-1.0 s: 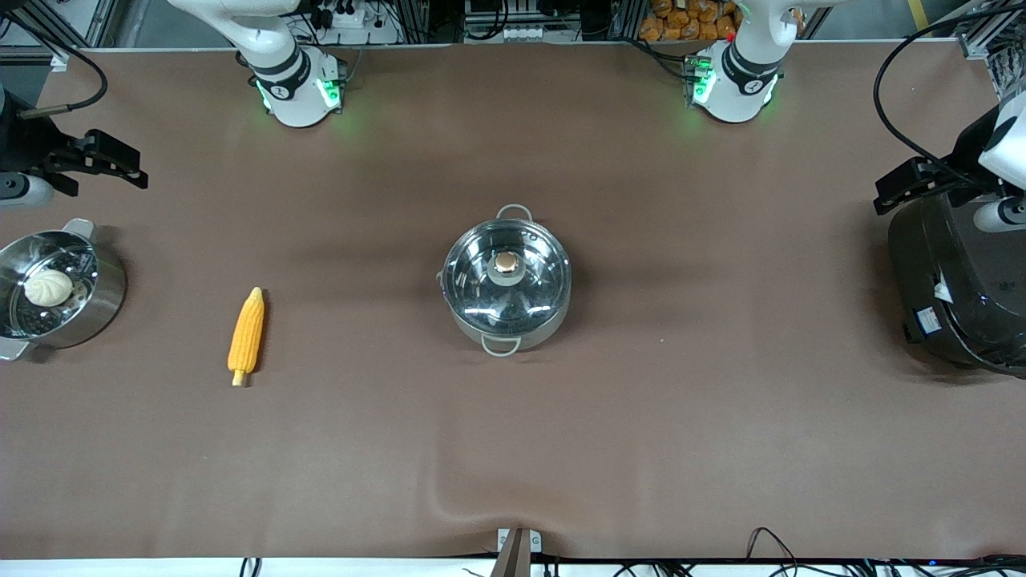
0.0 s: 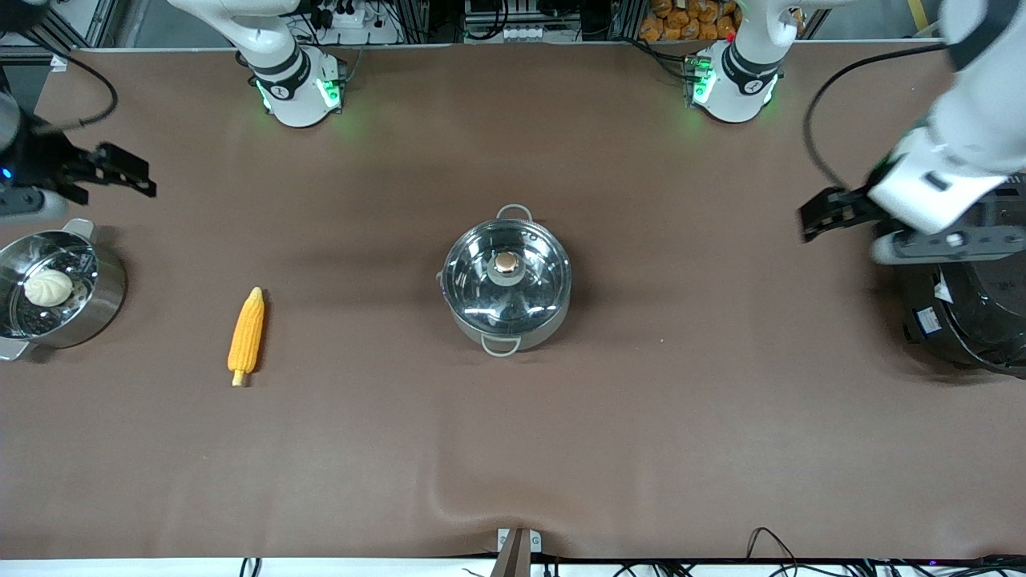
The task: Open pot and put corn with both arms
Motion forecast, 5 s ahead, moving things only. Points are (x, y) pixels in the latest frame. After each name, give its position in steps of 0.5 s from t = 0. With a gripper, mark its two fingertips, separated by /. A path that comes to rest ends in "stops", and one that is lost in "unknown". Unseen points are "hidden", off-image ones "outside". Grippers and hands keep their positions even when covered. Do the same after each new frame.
yellow corn cob: (247, 335) (247, 335) (247, 335) (247, 335) (248, 327) (251, 316) (276, 305) (322, 294) (378, 281) (430, 275) (478, 277)
glass pot lid with knob: (507, 276) (507, 276) (507, 276) (507, 276) (507, 276) (507, 276) (507, 276) (507, 277) (529, 283) (597, 291) (717, 307)
robot's left gripper: (807, 237)/(874, 234) (655, 268)/(713, 253) (550, 272)/(600, 252) (504, 281)/(550, 263) (489, 273)/(534, 256) (485, 274)/(529, 259) (487, 268)/(516, 258) (491, 269)/(514, 261) (495, 276)/(519, 266) (560, 273)/(586, 261) (708, 301)/(736, 290)
robot's right gripper: (92, 200)/(154, 193) (175, 292)/(225, 286) (206, 329)/(249, 326) (223, 344)/(264, 341) (239, 342)/(258, 340) (245, 322)/(263, 319) (265, 317)/(283, 314) (319, 304)/(338, 303) (358, 293)/(377, 291) (405, 279)/(424, 276) (471, 285)/(489, 280)

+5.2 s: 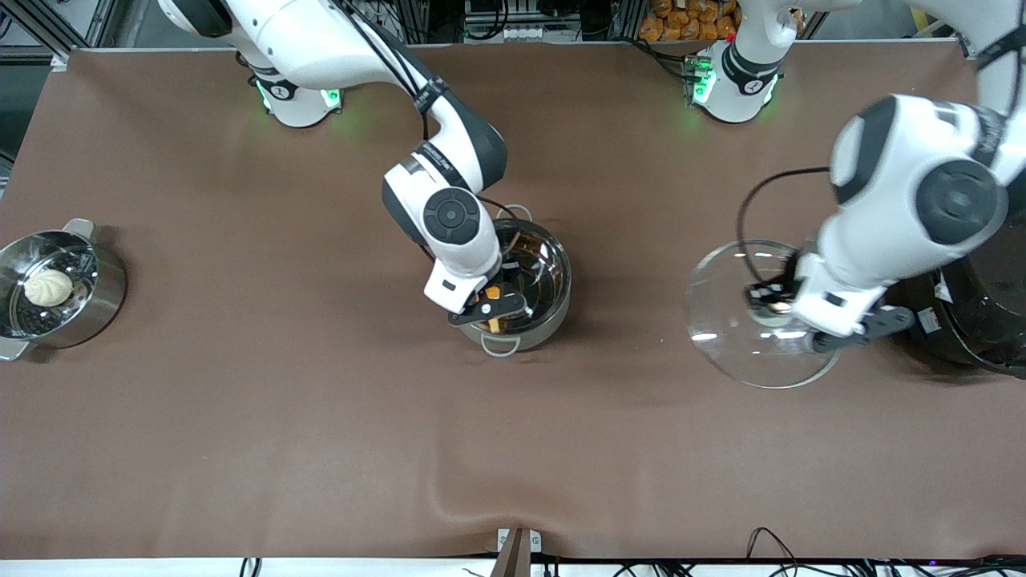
glass pot lid with knob: (765, 314) (789, 334) (765, 330) (753, 325) (747, 322) stops
robot's left gripper: (751, 304)/(779, 295) (784, 326)/(810, 320) (754, 321)/(776, 316) (747, 316)/(768, 311) (740, 314)/(761, 309) (738, 314)/(759, 309) (754, 331)/(795, 321) (856, 274)/(915, 255) (877, 216)/(945, 198) (884, 194)/(956, 179) (872, 210)/(940, 195)
robot's right gripper: (479, 290)/(496, 285) (492, 284)/(518, 284) (451, 293)/(497, 299) (311, 307)/(362, 309) (209, 318)/(258, 319) (176, 292)/(228, 289) (136, 246)/(193, 238) (79, 223)/(143, 213) (51, 217)/(116, 213) (50, 213)/(115, 208) (43, 212)/(109, 208)

